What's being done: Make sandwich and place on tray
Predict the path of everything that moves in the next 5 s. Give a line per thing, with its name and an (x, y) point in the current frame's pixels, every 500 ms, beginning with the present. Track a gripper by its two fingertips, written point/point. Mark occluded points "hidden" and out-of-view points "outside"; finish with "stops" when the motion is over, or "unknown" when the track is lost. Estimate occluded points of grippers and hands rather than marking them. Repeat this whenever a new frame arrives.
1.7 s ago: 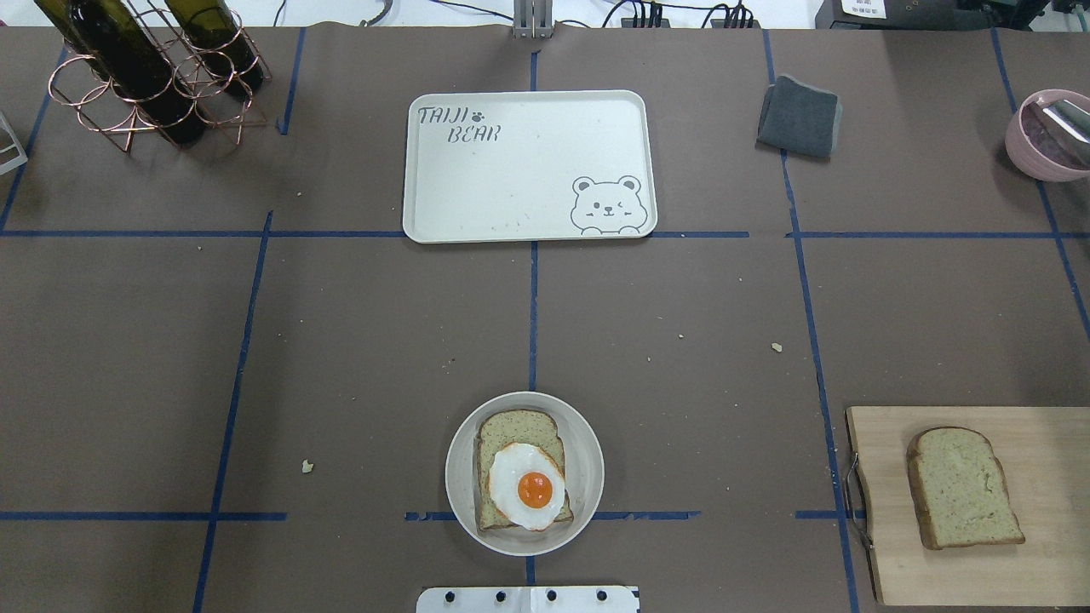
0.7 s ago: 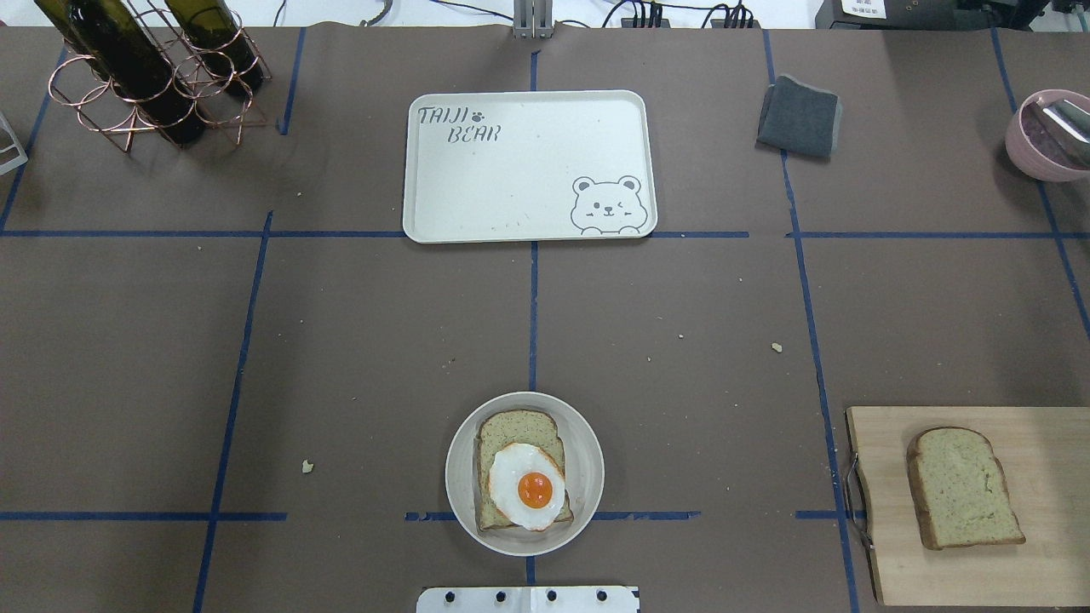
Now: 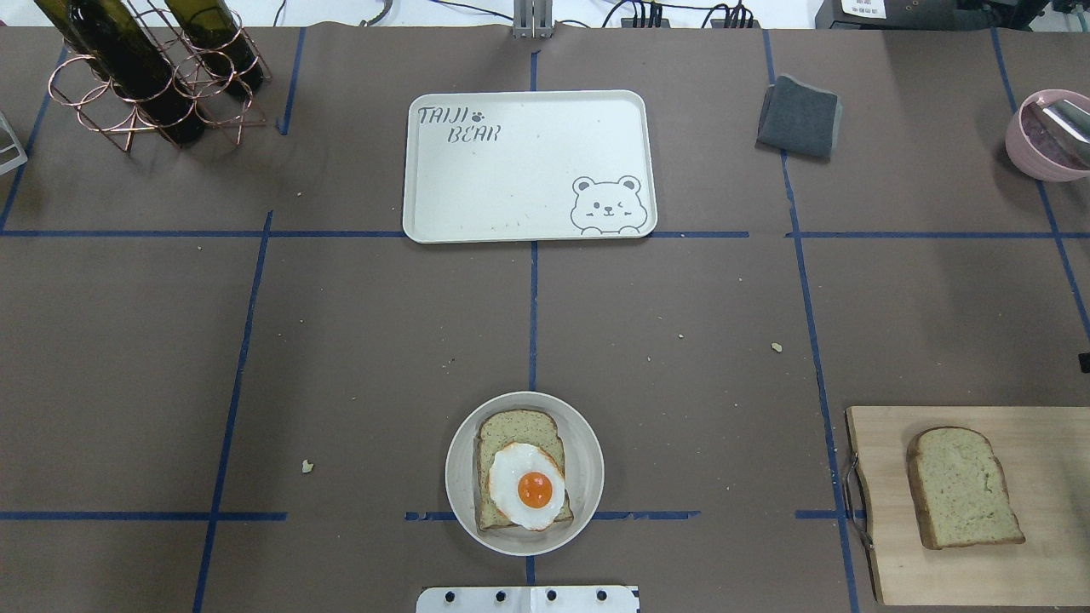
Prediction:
plain bread slice: (964, 489) (964, 489) (964, 489) (964, 489) (964, 489) (964, 489) (962, 493) (958, 499) (947, 502) (857, 475) (688, 433)
robot's right gripper: (1088, 362)/outside (1046, 428)/outside (999, 460)/(1053, 465) (997, 486)/(1043, 489) (991, 502)/(1033, 503) (988, 511)/(1025, 511) (992, 516)/(1013, 516) (1018, 527)/(1021, 527) (1005, 532)/(1007, 532) (915, 504)/(917, 504) (711, 435)/(714, 435)

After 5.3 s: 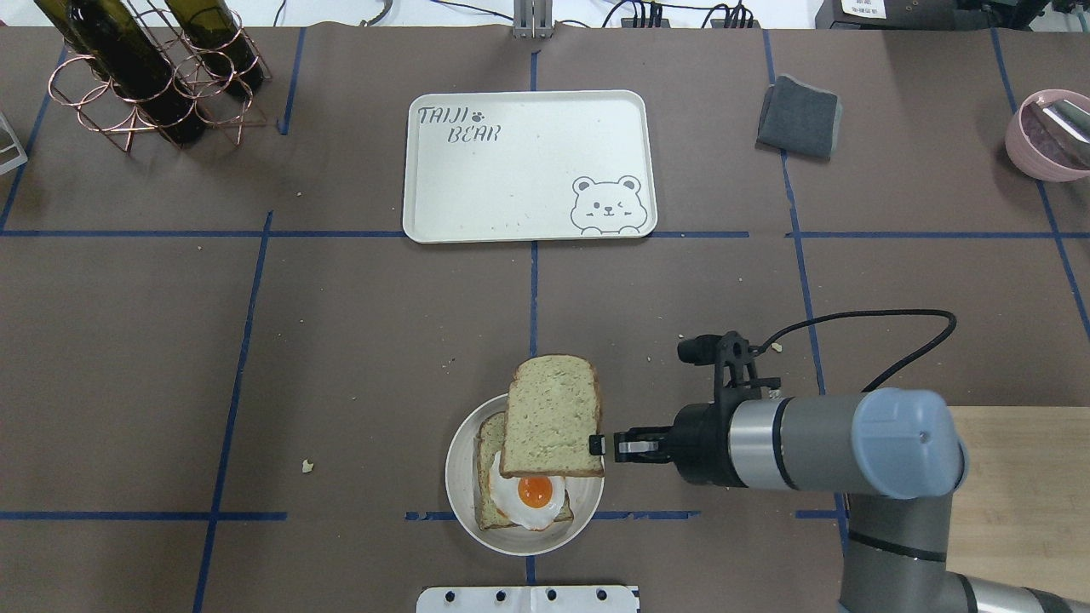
plain bread slice: (552, 417) (519, 456) (518, 467) stops
robot's left gripper: outside outside outside outside outside outside (7, 164)/(46, 210) (217, 277)/(262, 302) (343, 387)/(399, 395) (409, 443)/(451, 446) (434, 451)/(465, 453)
robot's right gripper: (596, 443)/(599, 443) (556, 487)/(559, 487) (554, 494)/(562, 493) (546, 473)/(592, 468) (651, 343)/(715, 346) (825, 255)/(894, 243) (1050, 254)/outside outside outside outside outside

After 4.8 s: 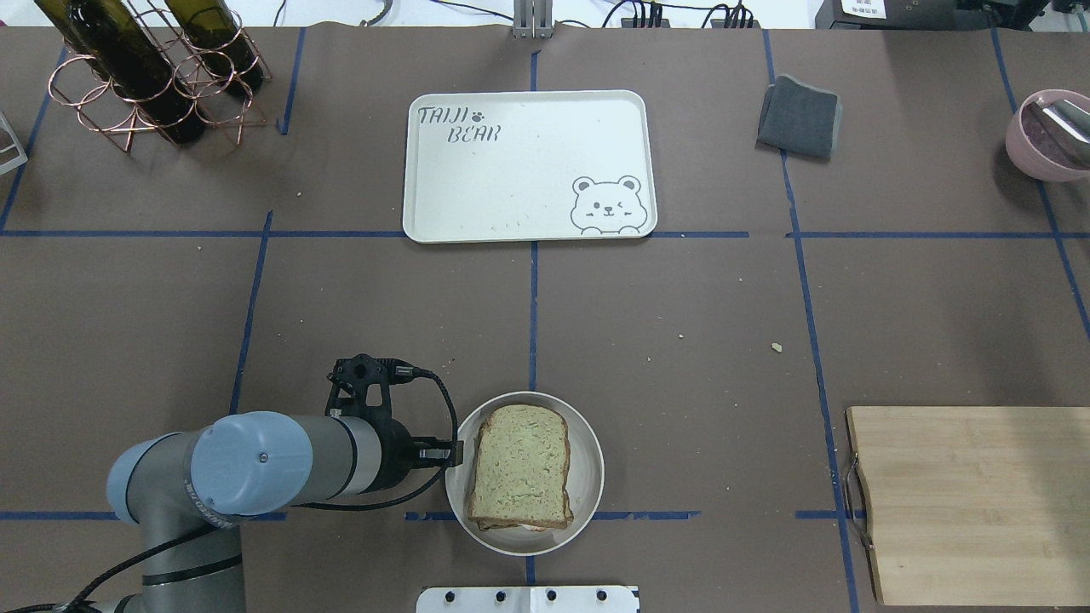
plain bread slice: (519, 467) (519, 467) (526, 470) (524, 401) (532, 289) (537, 185) (535, 138) stops
round white plate: (525, 473) (525, 473) (531, 475) (527, 410) (530, 302) (531, 197) (529, 148) stops
plain bread slice: (521, 470) (521, 470) (528, 473) (524, 408) (528, 301) (533, 197) (532, 149) stops
fried egg: hidden hidden hidden hidden (535, 314) (539, 209) (537, 161) stops
robot's left gripper: (426, 447)/(460, 449) (449, 459)/(464, 461) (458, 468)/(464, 468) (457, 441)/(459, 441) (457, 299)/(460, 299) (473, 155)/(475, 155) (468, 145)/(470, 144) (449, 140)/(484, 140) (354, 133)/(415, 141) (111, 118)/(183, 143) outside

